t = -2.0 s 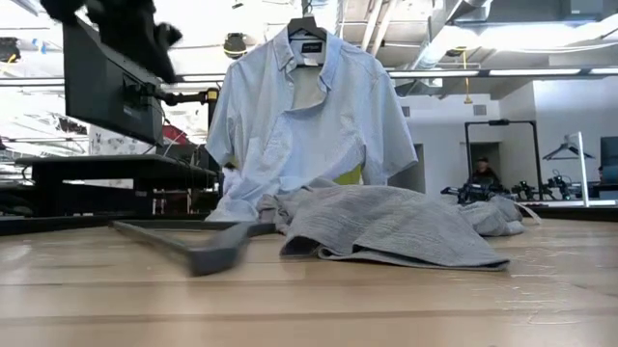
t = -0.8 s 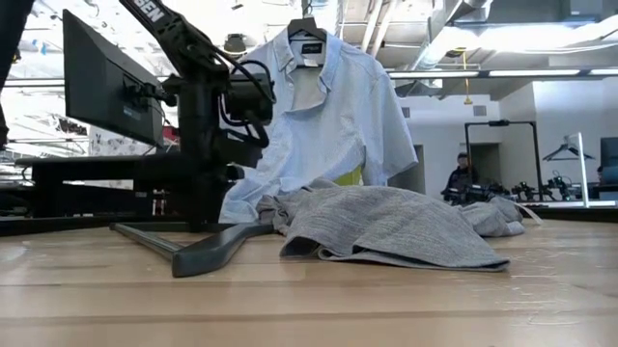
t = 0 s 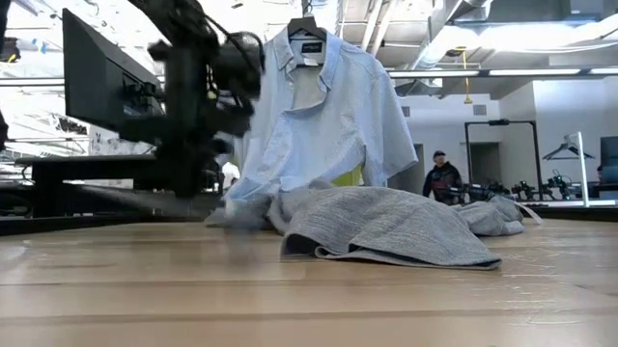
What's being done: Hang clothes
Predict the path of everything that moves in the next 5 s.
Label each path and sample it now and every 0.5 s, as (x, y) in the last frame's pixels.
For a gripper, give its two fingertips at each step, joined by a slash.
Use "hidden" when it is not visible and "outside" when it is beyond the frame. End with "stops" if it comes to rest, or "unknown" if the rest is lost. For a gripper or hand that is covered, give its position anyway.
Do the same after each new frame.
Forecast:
black clothes hanger: (198, 207) (145, 92) (189, 46) (211, 34) (219, 34) (229, 30) (239, 29) (261, 23) (320, 24) (395, 32) (407, 28)
robot's left gripper: (181, 200)/(177, 200) (156, 131)/(151, 130) (193, 69)/(191, 68) (212, 58)/(210, 58) (216, 57)/(215, 56) (220, 54)/(219, 53) (218, 53)/(218, 52) (219, 56)/(218, 50) (251, 59)/(252, 49) (275, 98)/(278, 92) (320, 179)/(328, 178)
robot's right gripper: outside outside outside outside outside outside/(313, 1) outside/(309, 5) outside outside outside outside

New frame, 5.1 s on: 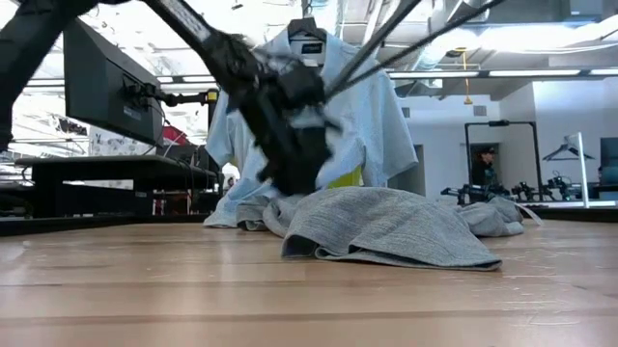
black clothes hanger: (406, 27) (407, 22) (410, 24) (410, 23) (407, 20) (405, 16) (402, 14) (399, 13) (392, 9) hidden (372, 3)
gray t-shirt: (384, 225) (358, 235) (323, 248) (320, 247) (310, 246) (300, 245) (295, 245) (295, 245) (295, 245) (288, 241) (277, 236)
robot's left gripper: (305, 210)/(314, 210) (242, 214)/(254, 208) (332, 139)/(344, 129) (296, 181)/(304, 182) (275, 248)/(281, 254) (267, 144)/(273, 143) (290, 191)/(289, 185) (285, 223)/(283, 223) (292, 227)/(292, 228) (263, 164)/(263, 164) (262, 130)/(262, 130)

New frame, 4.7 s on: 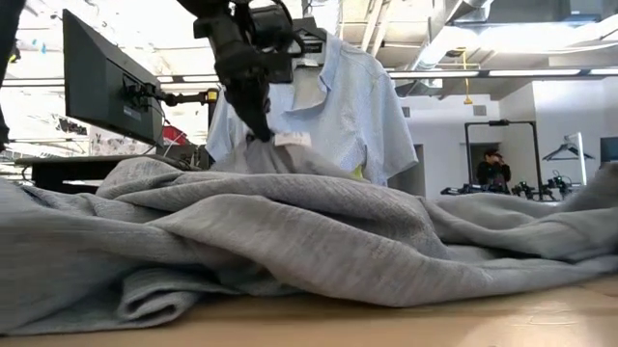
black clothes hanger: hidden (372, 3) (360, 16) (349, 23) (339, 30) (325, 34) (308, 34) (290, 40) (274, 46) (262, 44) (254, 32)
gray t-shirt: (285, 239) (272, 233) (248, 219) (232, 211) (230, 210) (233, 205) (244, 186) (252, 167) (244, 162) (236, 156) (226, 148)
robot's left gripper: (264, 139)/(264, 139) (262, 130)/(262, 130) (283, 76)/(283, 76) (285, 65)/(285, 65) (275, 74)/(275, 74) (281, 65)/(281, 65) (279, 24)/(279, 24) (278, 21)/(278, 21) (279, 19)/(279, 19) (267, 32)/(267, 30) (262, 11)/(264, 10)
robot's right gripper: outside outside outside outside outside outside outside (339, 40)/(341, 42) (314, 57)/(316, 59) (304, 63)/(306, 65) (296, 34)/(297, 37)

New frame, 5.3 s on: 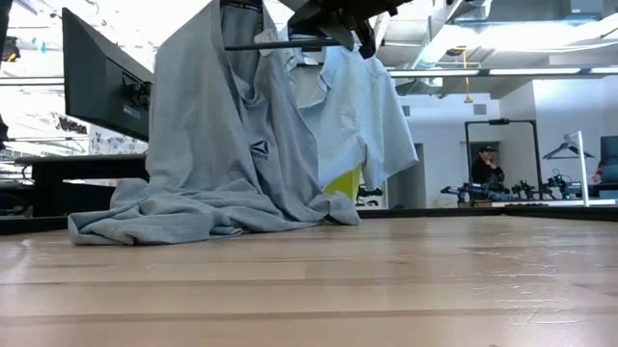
black clothes hanger: (251, 21) (251, 23) (251, 25) (260, 20) (276, 11) (285, 5) (286, 5) (283, 3) (278, 1) (275, 0) hidden
gray t-shirt: (217, 143) (210, 147) (204, 151) (204, 150) (209, 147) (213, 145) (214, 145) (210, 141) (206, 134) (202, 129) (194, 126)
robot's left gripper: (258, 4)/(259, 2) (246, 7)/(247, 9) (228, 20)/(227, 22) (219, 15)/(220, 19) (202, 7)/(201, 6) (211, 14)/(208, 12) (221, 10)/(219, 10) (224, 11)/(221, 11) outside outside outside
robot's right gripper: (293, 26)/(295, 28) (292, 25)/(293, 27) (292, 29)/(294, 31) (293, 25)/(295, 27) (325, 6)/(327, 8) outside outside outside outside outside (417, 15)/(420, 22)

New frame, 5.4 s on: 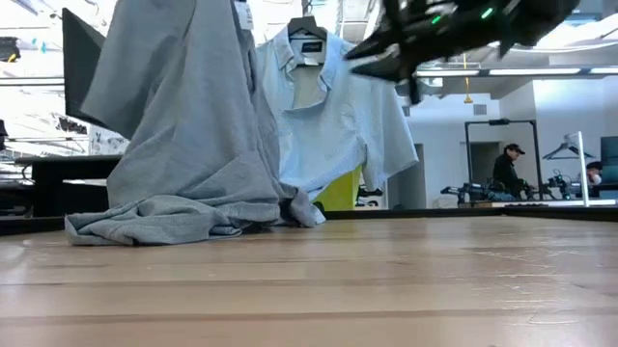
black clothes hanger: hidden hidden hidden hidden hidden (241, 5) (245, 3) (254, 4) (263, 7) (270, 13) (269, 21)
gray t-shirt: (188, 123) (191, 124) (194, 125) (207, 121) (227, 113) (246, 106) (255, 103) (270, 102) (283, 103) (290, 104) (292, 106)
robot's left gripper: outside outside outside outside outside outside outside outside outside (219, 26)/(219, 26) (232, 38)/(233, 37)
robot's right gripper: (343, 58)/(347, 69) (260, 39)/(273, 60) (235, 50)/(247, 66) (273, 69)/(273, 69) (318, 56)/(318, 56) (344, 45)/(344, 45) (360, 36)/(360, 36) (369, 27)/(369, 27) (374, 21)/(374, 21) outside outside

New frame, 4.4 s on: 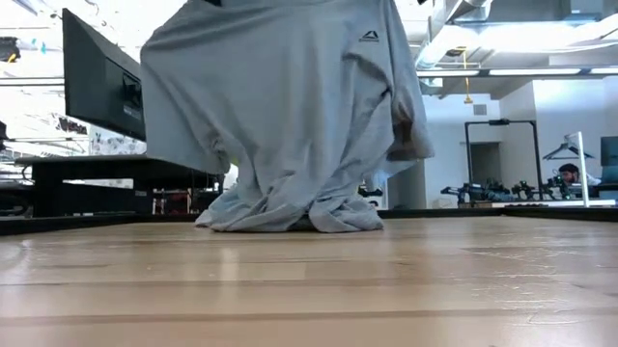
black clothes hanger: (270, 12) (270, 21) (263, 21) (263, 15) (259, 13) (273, 32) (287, 47) (297, 40) (314, 35) (322, 42) (314, 46)
gray t-shirt: (288, 104) (297, 106) (268, 106) (270, 106) (261, 106) (281, 118) (303, 127) (317, 117) (323, 110) (330, 113) (323, 116)
robot's left gripper: (215, 17)/(215, 17) (233, 39)/(233, 39) (233, 13)/(233, 11) (233, 4)/(233, 3) outside (232, 13)/(232, 12) (231, 6)/(235, 10) (213, 22)/(217, 25) (211, 28)/(215, 30) (211, 28)/(215, 31) (212, 33)/(216, 32)
robot's right gripper: outside outside outside (357, 4)/(360, 20) (350, 47)/(350, 48) (348, 42)/(349, 44) (350, 50)/(351, 51) (344, 32)/(344, 33) (360, 19)/(361, 20) (355, 41)/(356, 42) (361, 46)/(367, 52)

